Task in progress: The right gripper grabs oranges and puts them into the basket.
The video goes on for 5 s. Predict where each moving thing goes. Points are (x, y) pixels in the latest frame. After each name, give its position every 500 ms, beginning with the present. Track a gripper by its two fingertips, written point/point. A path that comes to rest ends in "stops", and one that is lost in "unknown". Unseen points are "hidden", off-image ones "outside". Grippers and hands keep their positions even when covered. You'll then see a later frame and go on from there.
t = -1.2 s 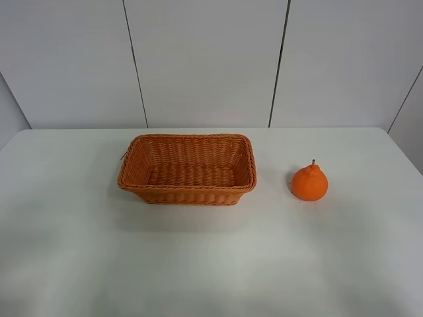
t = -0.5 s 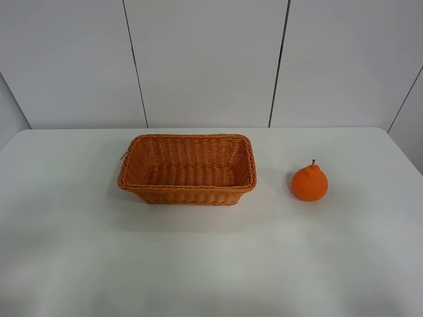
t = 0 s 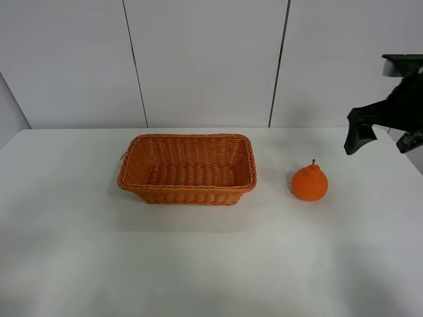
orange with stem: (309, 182) (309, 182) (308, 182) (307, 181) (300, 173) (274, 141) (248, 109) (225, 109) (206, 146) (196, 168) (197, 168)
black gripper: (349, 155)/(403, 153) (302, 160)/(343, 156) (302, 168)/(336, 164) (303, 177)/(328, 171) (297, 176)/(315, 169) (272, 144)/(288, 135) (247, 111)/(261, 101) (222, 110)/(239, 97) (195, 147)/(223, 131) (194, 139)/(231, 124) (248, 96)/(288, 87)

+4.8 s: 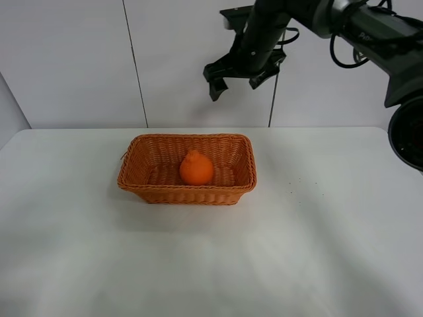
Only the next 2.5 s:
black gripper: (214, 100)/(254, 89) (296, 90)/(337, 85) (322, 101)/(367, 98) (347, 127)/(401, 124) outside outside

